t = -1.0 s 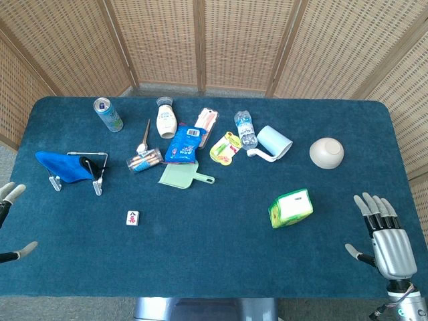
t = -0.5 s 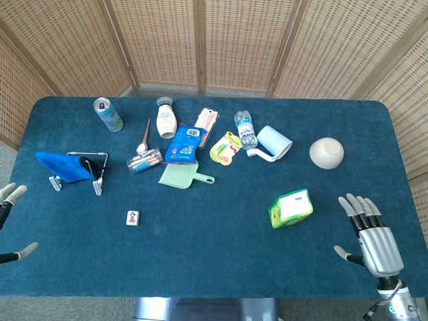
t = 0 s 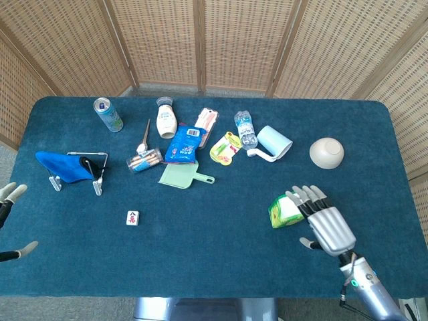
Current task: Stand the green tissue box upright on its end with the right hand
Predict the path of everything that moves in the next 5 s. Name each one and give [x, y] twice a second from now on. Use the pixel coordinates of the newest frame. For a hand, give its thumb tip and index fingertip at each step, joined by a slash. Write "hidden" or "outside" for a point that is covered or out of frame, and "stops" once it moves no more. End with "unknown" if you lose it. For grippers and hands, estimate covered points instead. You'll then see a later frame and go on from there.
green tissue box: [290, 209] [290, 209] [289, 208] [279, 208] [255, 211] [246, 209] [257, 209] [268, 216] stops
right hand: [300, 239]/[286, 193] [293, 230]/[270, 188] [287, 224]/[267, 189] [276, 220]/[265, 198] [257, 219]/[250, 195] [250, 219]/[246, 190] [262, 222]/[259, 187] [265, 227]/[259, 189] [253, 234]/[242, 193] [245, 232]/[232, 189] [244, 222]/[233, 191]

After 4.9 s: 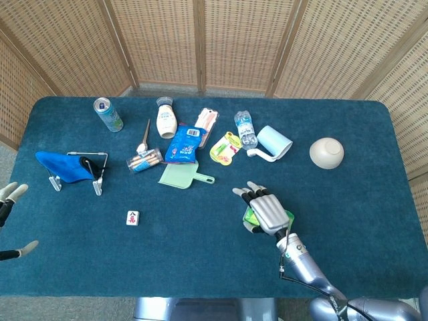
green tissue box: [268, 217] [264, 225] [253, 226] [235, 221] [227, 211] [230, 213] [228, 213] [234, 214] [242, 220] [247, 224] [247, 224]
right hand: [244, 223]/[233, 190] [242, 222]/[233, 197] [234, 220]/[224, 200] [221, 214]/[210, 198] [218, 204]/[210, 189] [222, 210]/[213, 196] [224, 217]/[214, 205] [233, 221]/[220, 199] [239, 233]/[227, 199] [247, 241]/[235, 199] [272, 221]/[261, 189]

